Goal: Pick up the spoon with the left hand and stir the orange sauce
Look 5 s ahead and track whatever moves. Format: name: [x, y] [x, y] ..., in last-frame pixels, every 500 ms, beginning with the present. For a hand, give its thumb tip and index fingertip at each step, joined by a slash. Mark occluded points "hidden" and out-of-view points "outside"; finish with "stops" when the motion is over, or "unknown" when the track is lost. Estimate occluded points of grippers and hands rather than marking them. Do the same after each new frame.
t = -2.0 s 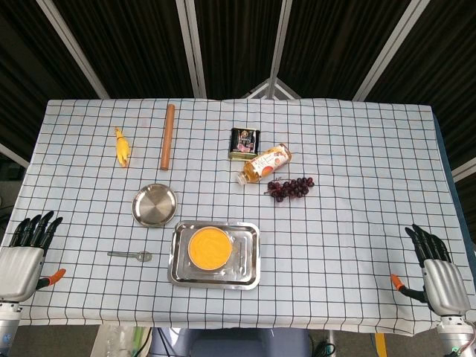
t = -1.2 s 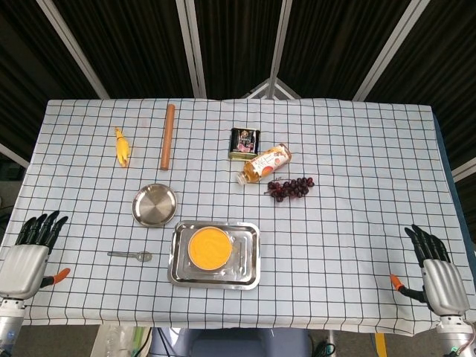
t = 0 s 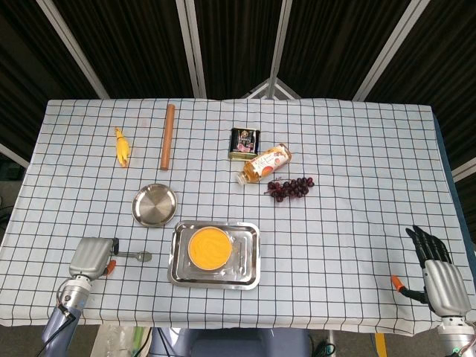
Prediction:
metal spoon: [132, 256] [132, 256] [132, 256] [133, 256] [133, 256] [133, 256] [133, 256] [134, 259] [140, 246] [157, 234] [189, 235]
left robot hand: [115, 261]/[116, 251] [117, 257]/[118, 249] [118, 257]/[120, 251] [118, 257]/[120, 248] [119, 257]/[121, 249] [120, 257]/[122, 251] [120, 257]/[121, 251] [121, 257]/[123, 251] [126, 244]/[127, 238] [142, 230]/[144, 224] [175, 231]/[178, 226]

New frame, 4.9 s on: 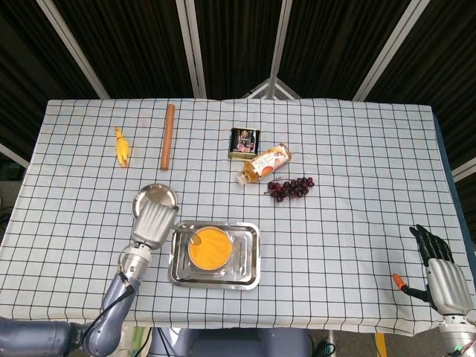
metal spoon: [184, 234] [205, 242] [201, 245] [201, 245] [201, 245] [201, 245] [201, 245] [201, 245] [201, 244] [197, 243] [195, 242]
left robot hand: [170, 229]/[173, 224] [193, 239]/[197, 234] [177, 238]/[184, 223] [160, 234]/[167, 212] [173, 237]/[179, 224] [181, 239]/[186, 228] [184, 240]/[188, 231] [186, 240]/[189, 233] [184, 238]/[187, 232] [178, 238]/[182, 231] [175, 242]/[180, 229]

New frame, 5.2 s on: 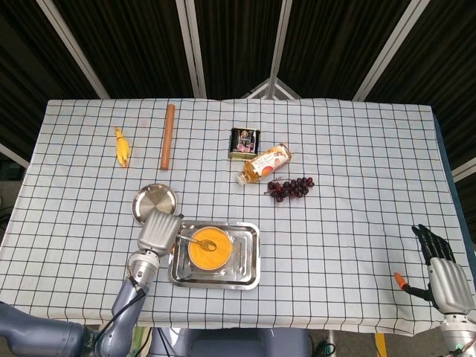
metal spoon: [196, 241] [196, 241] [196, 241] [196, 241] [196, 242] [195, 245] [194, 237] [201, 233] [204, 232] [206, 233] [212, 242]
left robot hand: [175, 245]/[181, 227] [170, 241]/[176, 225] [174, 239]/[179, 228] [178, 238]/[181, 231] [179, 239]/[182, 233] [179, 238]/[182, 233] [181, 230]/[184, 225] [197, 227]/[203, 222] [205, 227]/[213, 224] [207, 228]/[215, 225] [214, 237]/[223, 235]

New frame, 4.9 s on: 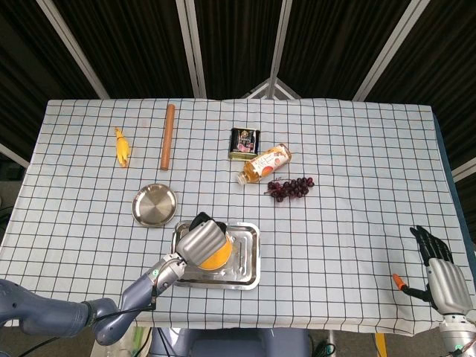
metal spoon: [213, 242] [208, 245] [198, 238] [197, 233] [206, 239] [213, 242] [213, 245] [208, 251] [201, 251] [207, 255] [203, 248]
left robot hand: [215, 237]/[223, 234] [212, 241]/[221, 240] [202, 231]/[210, 230] [198, 228]/[207, 225] [208, 235]/[217, 233] [216, 237]/[225, 235] [216, 241]/[225, 239] [212, 245]/[221, 245] [205, 244]/[213, 243] [211, 249]/[219, 249] [206, 242]/[214, 241]

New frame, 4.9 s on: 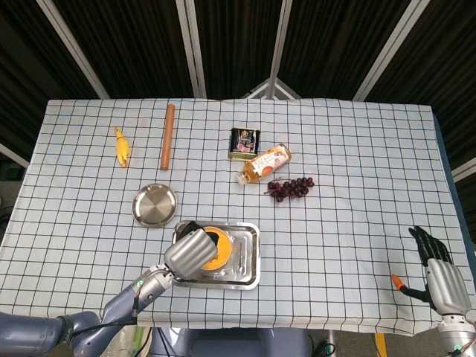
metal spoon: [205, 250] [196, 242] [207, 241] [207, 246] [196, 233] [199, 233] [206, 239] [211, 242] [215, 245] [220, 248] [226, 249]
left robot hand: [207, 244]/[216, 243] [199, 234]/[207, 233] [207, 236]/[216, 235] [209, 239]/[217, 239] [196, 227]/[205, 225] [201, 227]/[209, 226] [207, 234]/[216, 233] [213, 238]/[222, 236] [216, 241]/[225, 241] stops

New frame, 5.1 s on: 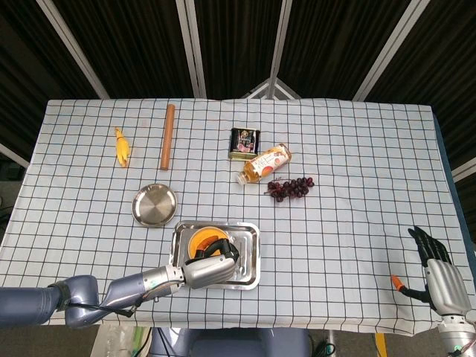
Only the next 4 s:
metal spoon: [227, 249] [222, 241] [168, 202] [117, 195] [126, 202] [137, 209] [132, 207] stops
left robot hand: [217, 238]/[226, 242] [212, 228]/[221, 234] [163, 201]/[170, 198] [103, 195]/[106, 187] [109, 202]/[112, 194] [119, 210]/[122, 200] [114, 216]/[116, 194] [99, 230]/[100, 192] [77, 249]/[77, 199]

